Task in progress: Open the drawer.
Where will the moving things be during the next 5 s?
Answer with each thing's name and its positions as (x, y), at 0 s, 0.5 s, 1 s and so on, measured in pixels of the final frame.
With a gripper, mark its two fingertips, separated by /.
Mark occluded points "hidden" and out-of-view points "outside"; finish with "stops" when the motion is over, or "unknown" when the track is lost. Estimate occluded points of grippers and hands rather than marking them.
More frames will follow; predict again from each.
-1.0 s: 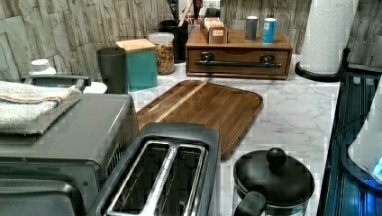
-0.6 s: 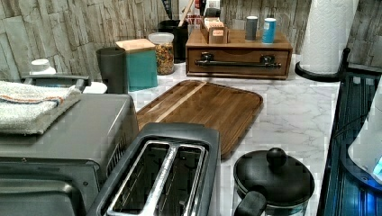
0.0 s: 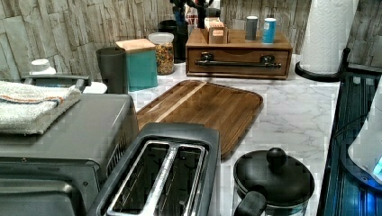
robot gripper: (180, 26)/(201, 23) (210, 43)/(217, 35) (223, 48)/(226, 38) (235, 47)/(237, 37) (238, 54)/(240, 42) (235, 65)/(237, 53) (231, 74)/(234, 61) (231, 77)/(234, 64) (233, 79)/(235, 68) (236, 79)/(237, 71) (236, 84)/(237, 77)

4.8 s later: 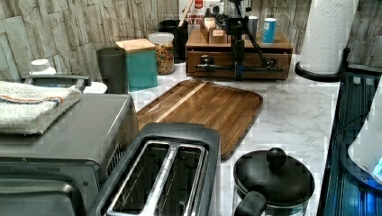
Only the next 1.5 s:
wooden drawer with black handle: (238, 60) (240, 66) (241, 73) (241, 73)
robot gripper: (238, 79)/(238, 73) (234, 91)/(235, 83) (234, 102)/(235, 94) (229, 101)/(232, 91)

